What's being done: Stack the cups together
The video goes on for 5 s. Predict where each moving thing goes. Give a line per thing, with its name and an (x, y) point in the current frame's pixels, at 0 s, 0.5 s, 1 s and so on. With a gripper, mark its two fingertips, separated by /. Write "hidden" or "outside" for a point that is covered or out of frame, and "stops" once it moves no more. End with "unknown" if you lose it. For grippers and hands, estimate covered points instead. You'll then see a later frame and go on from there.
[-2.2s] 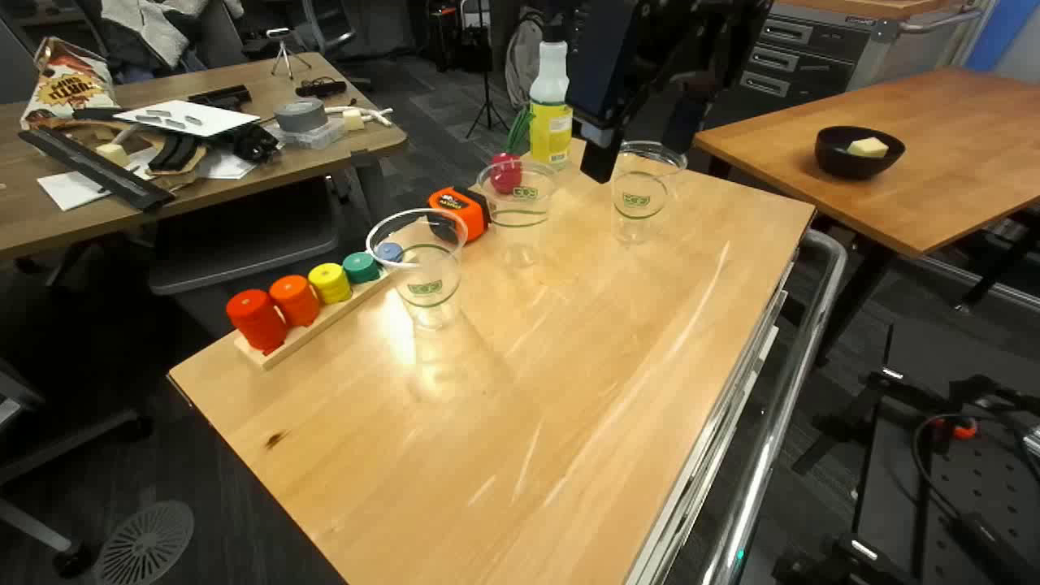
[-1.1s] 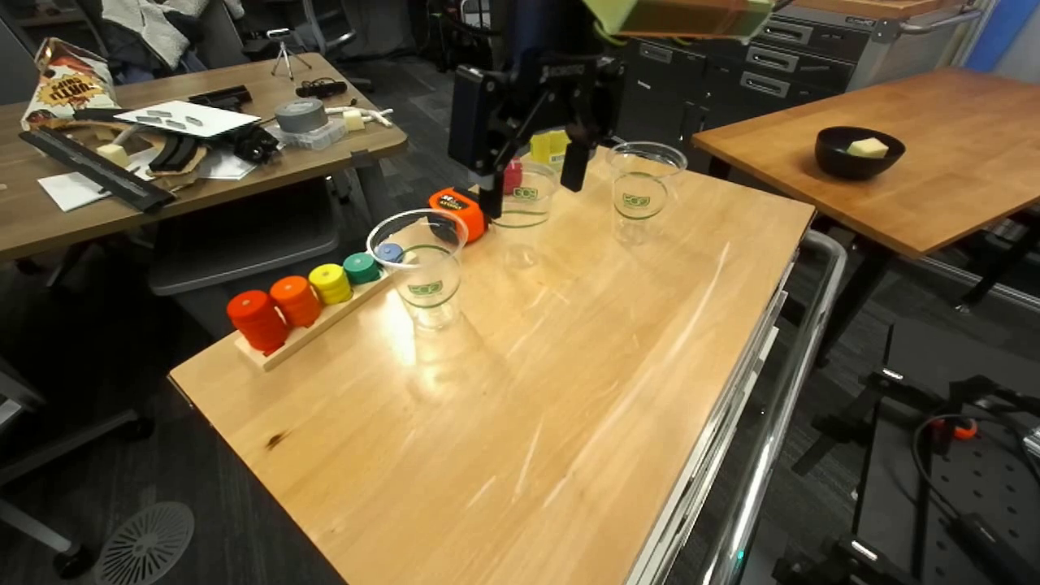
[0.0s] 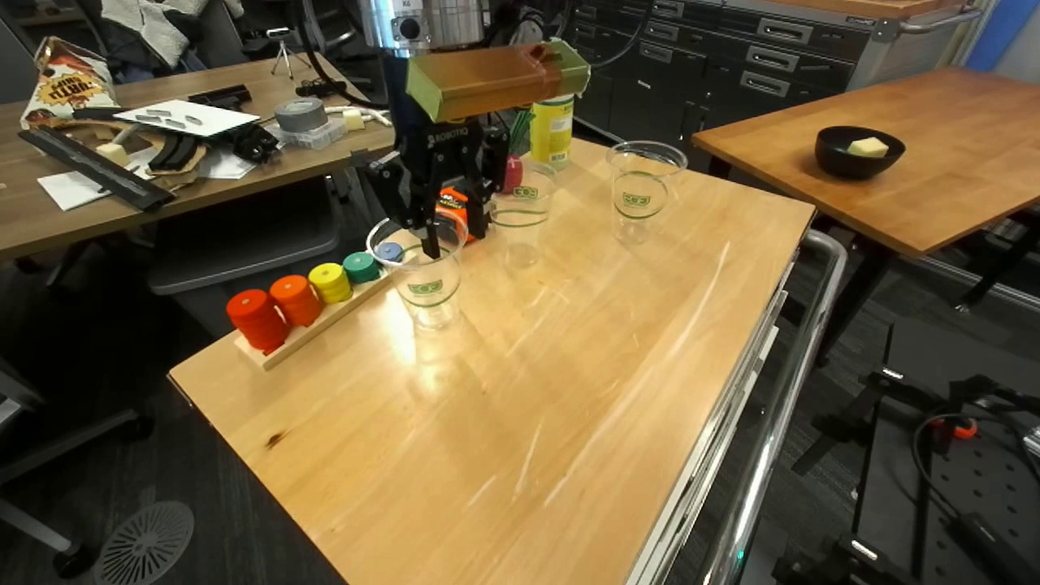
clear plastic cup: (422, 268) (408, 265) (379, 247) (363, 104) (439, 97) (516, 103) (524, 146) (524, 190) (529, 205) stops
gripper: (475, 237)/(433, 257) (450, 247)/(446, 249) (422, 233)/(417, 234) (408, 95)/(403, 95) (490, 53)/(484, 53) (557, 90)/(552, 91) (561, 131)/(556, 131) (568, 157)/(537, 157) (592, 153)/(521, 159) (610, 182)/(541, 198) (594, 198)/(537, 211)

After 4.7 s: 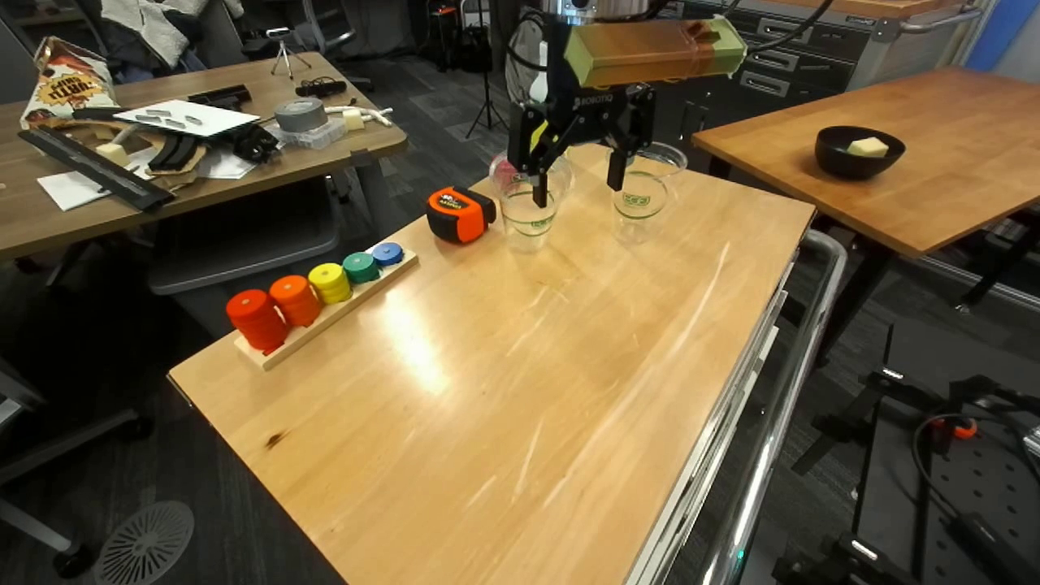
clear plastic cup: (531, 197) (531, 198) (512, 182) (491, 164) (523, 28) (656, 32) (675, 56) (676, 76) (659, 98) (654, 121) (639, 166)
clear plastic cup: (530, 205) (531, 205) (513, 190) (494, 173) (523, 39) (653, 44) (672, 69) (673, 88) (657, 109) (652, 132) (639, 173)
gripper: (609, 190)/(541, 207) (582, 197)/(537, 206) (543, 195)/(538, 196) (527, 176)/(523, 176) (563, 29)/(559, 27) (702, 16)/(697, 14) (749, 89)/(745, 88) (709, 83)/(705, 82) (688, 109)/(684, 108) (682, 132)/(678, 131) (680, 142)/(667, 138)

